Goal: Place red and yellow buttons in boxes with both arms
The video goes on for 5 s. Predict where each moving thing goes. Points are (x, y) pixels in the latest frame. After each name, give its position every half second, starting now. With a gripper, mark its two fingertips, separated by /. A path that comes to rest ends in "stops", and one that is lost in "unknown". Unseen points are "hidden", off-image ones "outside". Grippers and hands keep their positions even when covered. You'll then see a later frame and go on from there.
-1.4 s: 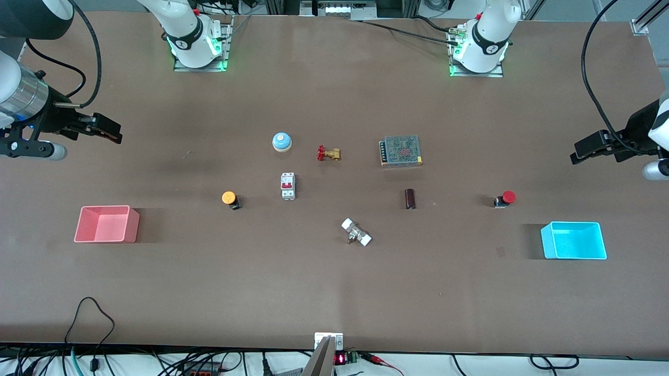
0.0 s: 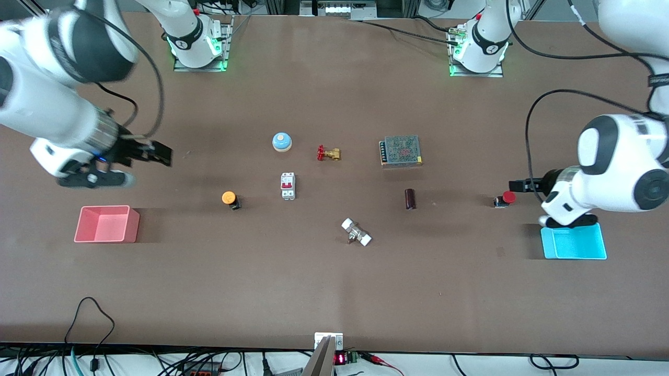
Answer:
yellow push button: (231, 200) (231, 200) (231, 200) (231, 200) (231, 200) (231, 200) (231, 200) (212, 207) (174, 211) (136, 214) (98, 217)
red push button: (505, 198) (505, 198) (505, 198) (505, 198) (505, 198) (505, 198) (523, 205) (559, 213) (570, 222) (577, 230) (584, 239)
robot's left gripper: (510, 185)/(540, 183) (500, 189)/(528, 186) (496, 195)/(522, 193) (494, 195)/(520, 193) (492, 197)/(517, 195) (493, 196)/(508, 195) (502, 201)/(514, 200) (549, 210)/(562, 207) (571, 230)/(583, 227) (569, 235)/(580, 233) (574, 238)/(586, 236)
robot's right gripper: (132, 164)/(168, 163) (193, 193)/(223, 186) (203, 200)/(232, 191) (208, 203)/(236, 194) (214, 202)/(241, 194) (222, 202)/(242, 195) (228, 201)/(238, 197) (211, 207)/(221, 204) (97, 202)/(110, 197) (79, 213)/(91, 207) (90, 219)/(101, 214)

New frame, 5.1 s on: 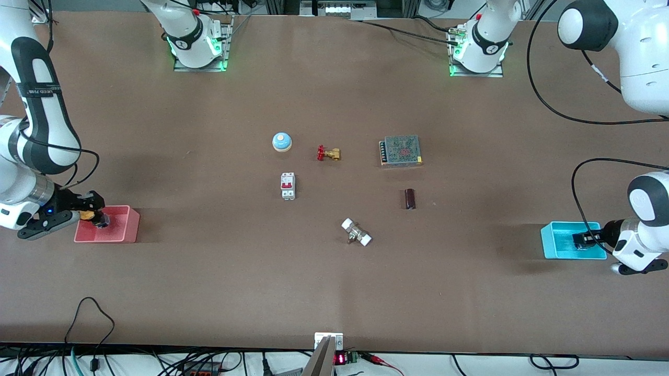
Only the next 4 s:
robot's left gripper: (574, 238)/(586, 236) (568, 239)/(580, 238) (565, 241)/(579, 239) (574, 243)/(602, 239) (590, 233)/(623, 230) (579, 203)/(615, 200) (584, 181)/(622, 176) (575, 173)/(612, 169) (577, 173)/(614, 169)
robot's right gripper: (91, 219)/(102, 214) (93, 218)/(104, 214) (97, 222)/(108, 217) (100, 222)/(111, 217) (100, 222)/(111, 218) (101, 222)/(112, 217) (97, 223)/(114, 216) (91, 225)/(114, 215) (38, 214)/(74, 200)

